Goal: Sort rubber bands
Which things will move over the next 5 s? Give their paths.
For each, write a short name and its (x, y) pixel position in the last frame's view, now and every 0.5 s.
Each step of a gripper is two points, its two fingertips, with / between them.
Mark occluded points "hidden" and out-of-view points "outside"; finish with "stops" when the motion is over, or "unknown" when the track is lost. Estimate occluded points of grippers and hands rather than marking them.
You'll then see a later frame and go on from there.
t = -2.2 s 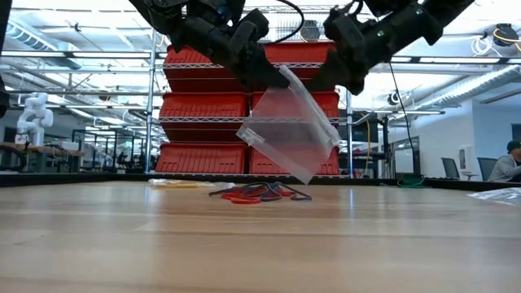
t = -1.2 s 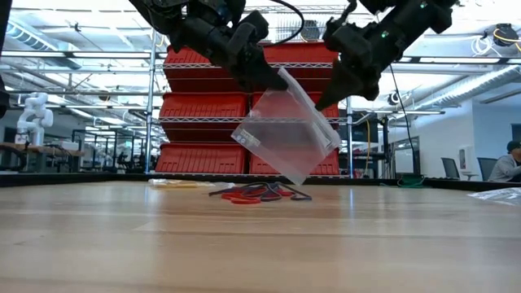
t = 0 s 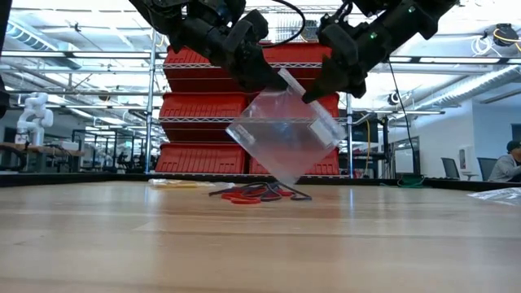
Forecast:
robot's right gripper: (303, 99)/(303, 100) (319, 82)/(321, 88) (320, 93)/(323, 97) (311, 93)/(313, 98) (318, 89)/(320, 93) (316, 93)/(317, 97) (314, 93)/(314, 97) (305, 100)/(306, 103) (299, 95)/(299, 97) (307, 78)/(307, 78) (314, 88)/(314, 88)

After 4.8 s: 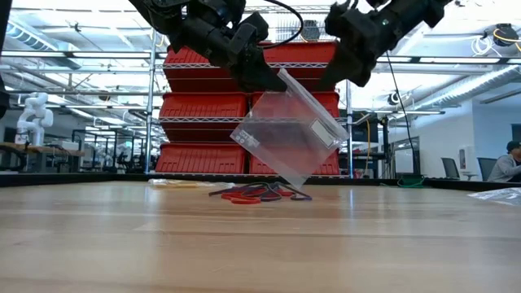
clear zip bag: (289, 129) (289, 129) (285, 129) (282, 129) (278, 129) (278, 126) (277, 123) (272, 118) (261, 109) (253, 95) (278, 103)
robot's right gripper: (314, 88)/(314, 88) (311, 99)/(311, 99) (302, 99)/(302, 99) (294, 99)/(297, 101) (290, 114)/(290, 114) (277, 112)/(277, 112) (295, 113)/(295, 113) (272, 113)/(272, 113) (263, 102)/(263, 103) (259, 80)/(257, 101) (298, 83)/(298, 98)

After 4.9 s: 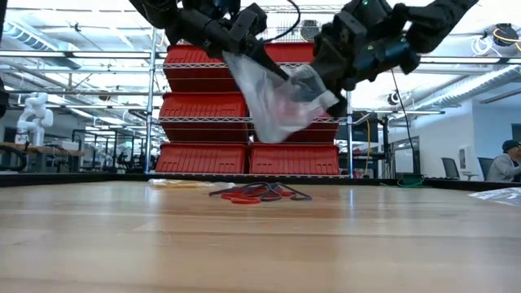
clear zip bag: (279, 98) (274, 123) (261, 128) (244, 118) (235, 115) stops
black rubber band: (291, 193) (291, 195) (291, 195) (291, 195) (292, 195) (293, 195) (294, 195) (306, 193) (294, 193) (292, 186) (296, 178)
robot's left gripper: (285, 79)/(285, 79) (272, 89)/(272, 89) (263, 84)/(263, 84) (236, 72)/(236, 72) (226, 76)/(226, 76) stops
robot's right gripper: (290, 82)/(290, 97) (318, 74)/(318, 91) (325, 91)/(327, 105) (288, 149)/(302, 158) (277, 179)/(294, 182) (288, 191)/(298, 191) (286, 192)/(302, 193) (313, 194)/(314, 194) (334, 161)/(336, 161) (295, 160)/(303, 166) (296, 201)/(301, 198)

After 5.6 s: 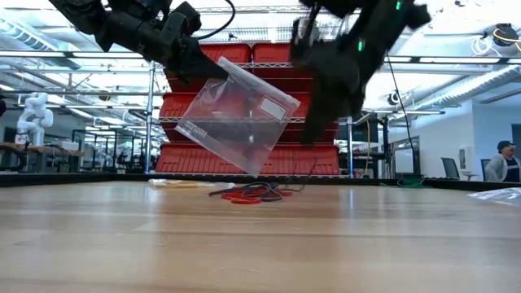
clear zip bag: (237, 116) (240, 117) (243, 118) (246, 116) (253, 106) (255, 103) (253, 103) (251, 106) (248, 109) (245, 113) (243, 115)
black rubber band: (300, 168) (291, 123) (282, 78) (274, 43) (273, 48) (269, 67) (268, 85) (264, 93) (259, 96) (254, 100) (252, 103)
robot's left gripper: (226, 76)/(226, 76) (228, 84)/(228, 84) (231, 80)/(231, 80) (233, 76)/(233, 76) (237, 66)/(237, 66) (238, 63)/(238, 63) (238, 63)/(238, 63) (237, 62)/(237, 62) (235, 73)/(235, 73) (233, 77)/(233, 77) (232, 79)/(232, 79)
robot's right gripper: (301, 145)/(301, 145) (284, 43)/(284, 43) outside outside outside (265, 21)/(265, 21) (262, 54)/(262, 54) (262, 65)/(264, 67) (295, 27)/(298, 35) (297, 110)/(298, 117) (271, 172)/(279, 177)

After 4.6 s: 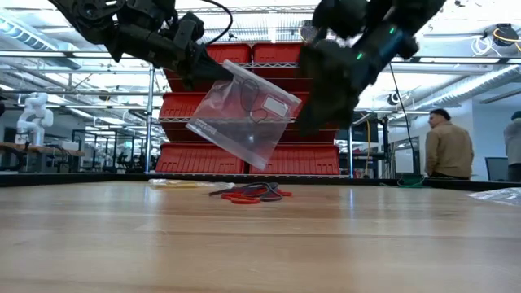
clear zip bag: (244, 114) (243, 116) (242, 116) (241, 116) (242, 116) (243, 114) (246, 111) (247, 107) (249, 104) (249, 102) (242, 103)
black rubber band: (253, 101) (252, 103) (252, 103) (252, 103) (252, 103) (253, 101) (256, 98) (257, 95) (258, 92) (258, 91) (253, 94)
black rubber band: (262, 190) (262, 190) (267, 184) (275, 173) (271, 108) (268, 50) (262, 42) (265, 56) (269, 70) (271, 83) (269, 94)
robot's left gripper: (232, 77)/(232, 77) (231, 79)/(231, 79) (231, 80)/(231, 80) (231, 80)/(231, 80) (231, 79)/(231, 79) (232, 76)/(232, 76) (233, 71)/(233, 71) (234, 70)/(234, 70) (235, 66)/(235, 66) (236, 63)/(236, 63) (236, 62)/(236, 62)
robot's right gripper: (293, 130)/(296, 136) (268, 179)/(276, 184) (274, 195)/(276, 196) (283, 152)/(284, 152) (275, 71)/(275, 71) (264, 7)/(264, 7) outside (266, 1)/(266, 1) (267, 7)/(267, 7) (258, 46)/(258, 46) (256, 70)/(256, 70)

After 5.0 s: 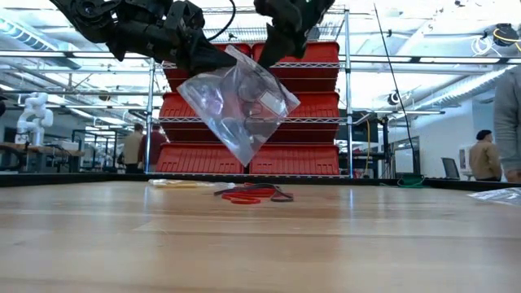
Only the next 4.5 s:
black rubber band: (253, 94) (265, 91) (266, 93) (260, 98) stops
black rubber band: (269, 94) (275, 91) (275, 86) (270, 78) (272, 72) (274, 66) (276, 60) (279, 50) stops
robot's right gripper: (256, 70)/(256, 70) (253, 76)/(256, 81) (264, 52)/(267, 59) (262, 48)/(264, 53) (261, 65)/(262, 65) (270, 35)/(270, 35) (272, 18)/(272, 18) outside stops

